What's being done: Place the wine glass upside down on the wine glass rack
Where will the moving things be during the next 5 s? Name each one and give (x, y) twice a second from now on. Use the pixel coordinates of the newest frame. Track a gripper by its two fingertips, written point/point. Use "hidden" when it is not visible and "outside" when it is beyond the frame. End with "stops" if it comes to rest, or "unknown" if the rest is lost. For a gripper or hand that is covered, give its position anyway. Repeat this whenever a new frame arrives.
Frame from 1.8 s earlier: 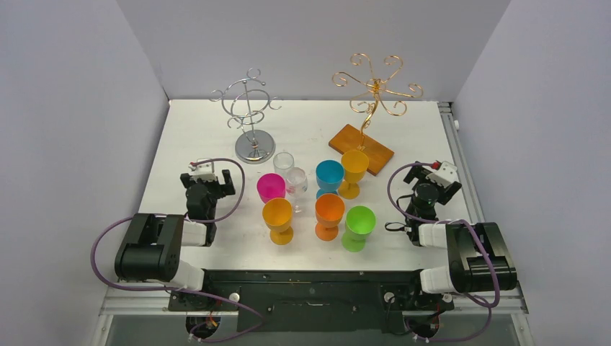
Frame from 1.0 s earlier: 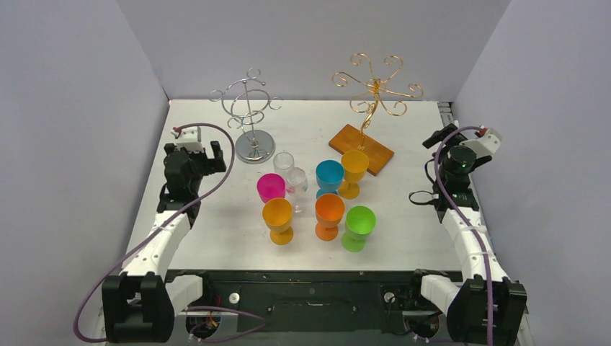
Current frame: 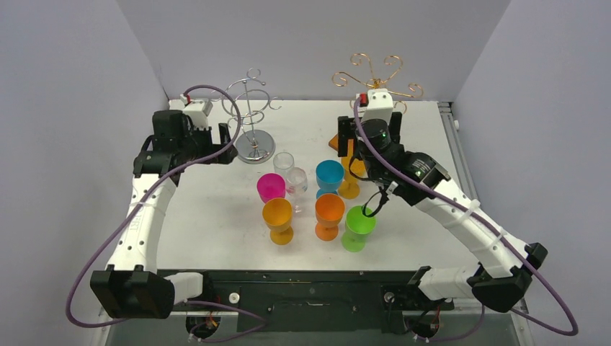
clear wine glass: (284, 169) (284, 169) (284, 169) (284, 169) (284, 169) (284, 169) (284, 145) (288, 123) (277, 134) (267, 140) (260, 140)
robot's left gripper: (209, 150)/(237, 152) (221, 143)/(245, 144) (228, 148)/(245, 149) (228, 150)/(244, 150) (224, 149)/(242, 150) (221, 150)/(243, 151) (219, 149)/(242, 150) (237, 147)/(254, 150) (253, 152)/(266, 157) (255, 147)/(257, 148) (243, 141)/(245, 143)
robot's right gripper: (346, 136)/(379, 133) (342, 118)/(372, 112) (322, 112)/(351, 105) (290, 142)/(310, 133) (282, 156)/(298, 149) (286, 166)/(291, 163) (288, 155)/(292, 153) (294, 119)/(299, 118) (276, 134)/(281, 132) (269, 135)/(273, 134) (264, 148)/(282, 143)

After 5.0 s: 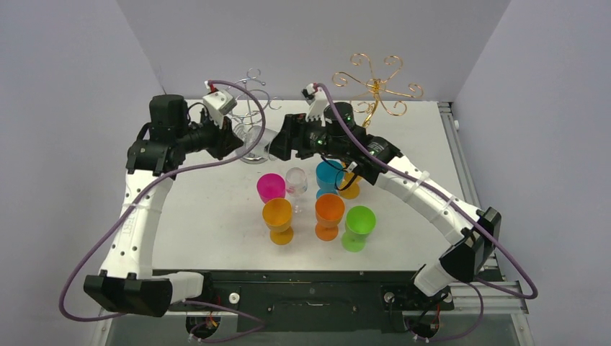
clear wine glass: (260, 140) (255, 142) (249, 144) (262, 142) (306, 130) (341, 124) (315, 139) (298, 145) (286, 154) (283, 161) (284, 166)
robot's left gripper: (242, 141)/(244, 142) (233, 139)/(234, 142) (232, 131)/(233, 133) (234, 131)/(235, 133) (232, 115)/(248, 146) (249, 102)/(270, 129) (282, 123)/(294, 148) (283, 141)/(284, 143) (270, 143)/(271, 146) (278, 154)/(278, 157) (277, 156)/(277, 158)
robot's right gripper: (266, 148)/(284, 143) (268, 150)/(287, 138) (252, 173)/(268, 156) (244, 180)/(256, 165) (288, 152)/(303, 143) (342, 139)/(359, 133) (314, 157)/(327, 148) (299, 163)/(312, 152) (284, 177)/(296, 166) (273, 176)/(286, 160) (278, 187)/(289, 169)

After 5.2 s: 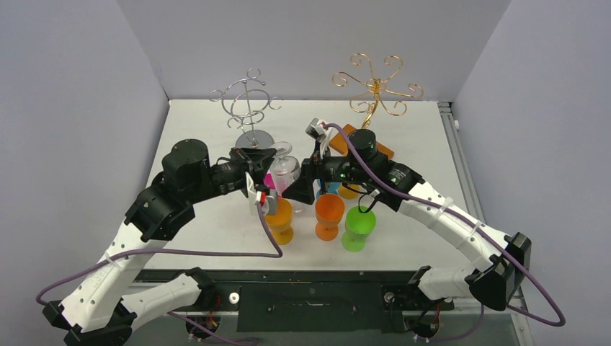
clear wine glass: (284, 167) (284, 166) (284, 164) (300, 152) (357, 128) (394, 130) (410, 131) (407, 123) (415, 114) (410, 107) (390, 110)
robot's left gripper: (276, 151)/(276, 153) (275, 151)/(275, 153) (276, 149)/(276, 151) (278, 132)/(281, 163) (288, 117)/(296, 156) (298, 97)/(315, 130) (311, 101)/(325, 134) (312, 113)/(322, 145) stops
robot's right gripper: (282, 194)/(293, 176) (273, 184)/(282, 167) (275, 193)/(284, 175) (287, 176)/(296, 163) (343, 144)/(360, 136) (375, 147)/(396, 143) (391, 145)/(412, 144) (388, 138)/(408, 138) (395, 126)/(416, 126) (390, 121)/(410, 119) (375, 125)/(394, 120)

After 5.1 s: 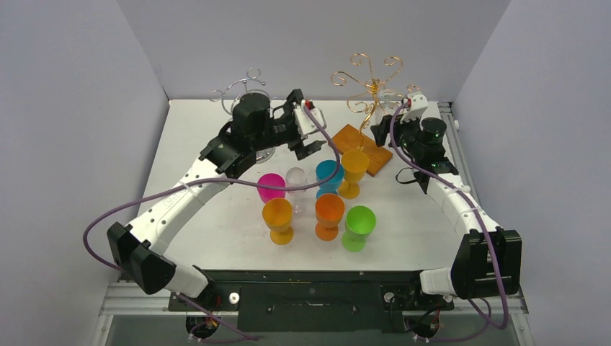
clear wine glass: (385, 111) (385, 118) (386, 118) (381, 122) stops
robot's left gripper: (315, 110)/(326, 141) (341, 93)/(353, 121) (358, 95)/(368, 122) (341, 87)/(351, 110) (333, 87)/(343, 109) (331, 86)/(341, 107) (329, 83)/(340, 106) (325, 84)/(339, 108) (317, 84)/(335, 113) (336, 89)/(352, 120) (344, 89)/(360, 119)
robot's right gripper: (372, 127)/(392, 121) (371, 132)/(391, 127) (371, 132)/(391, 127) (365, 138)/(385, 132) (367, 141)/(387, 136) (366, 137)/(386, 133) (365, 137)/(386, 134) (372, 142)/(393, 139) (411, 108)/(431, 114) (414, 82)/(431, 92) (406, 86)/(416, 92)

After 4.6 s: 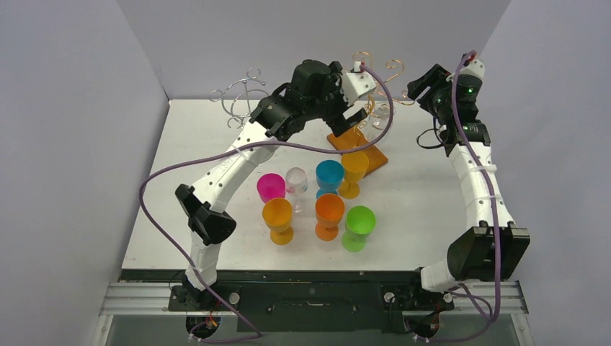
clear wine glass: (379, 121) (377, 121) (358, 120) (339, 120) (331, 119) stops
gold wire rack with wooden base: (366, 116) (364, 116) (358, 116) (352, 116) stops
robot's left gripper: (339, 91)/(355, 121) (343, 86)/(359, 114) (325, 75)/(342, 99) (308, 67)/(326, 90) (298, 61)/(318, 87) (272, 53)/(299, 79) (249, 95)/(278, 117) (242, 117)/(270, 136) (241, 118)/(268, 140) stops
robot's right gripper: (410, 85)/(426, 94) (406, 86)/(414, 91) (400, 93)/(404, 95) (385, 101)/(388, 102) (379, 111)/(384, 113) (397, 118)/(407, 124) (377, 134)/(391, 138) (348, 171)/(363, 171) (333, 175)/(347, 174) (333, 172)/(344, 172) (336, 177)/(346, 177)

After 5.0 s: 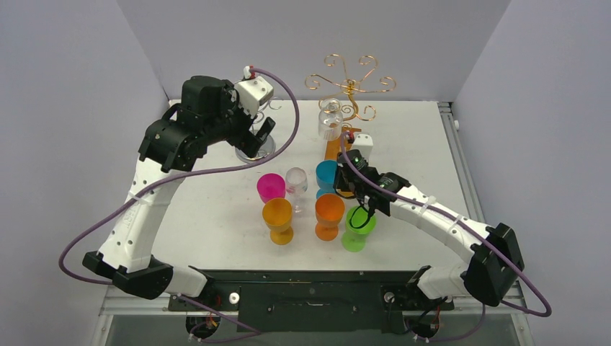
blue plastic wine glass: (328, 179) (324, 183) (329, 176) (329, 161) (327, 146) (316, 142) (299, 155) (295, 162) (298, 160) (300, 161) (304, 160)
robot's left gripper: (239, 115)/(265, 139) (240, 115)/(266, 140) (244, 116)/(268, 142) (254, 122)/(277, 147) (271, 134)/(289, 157) (284, 134)/(285, 136) (259, 116)/(260, 118) (282, 118)/(282, 120) (289, 119)/(289, 120) (292, 120)/(292, 121) (295, 122)/(295, 123)
robot's right gripper: (336, 177)/(346, 177) (337, 177)/(340, 177) (346, 169)/(348, 169) (356, 151)/(358, 151) (356, 138)/(358, 137) (345, 133)/(347, 133) (357, 154)/(377, 147) (301, 177)/(316, 157) (292, 180)/(307, 157) (289, 187)/(302, 161) (289, 196)/(295, 171)

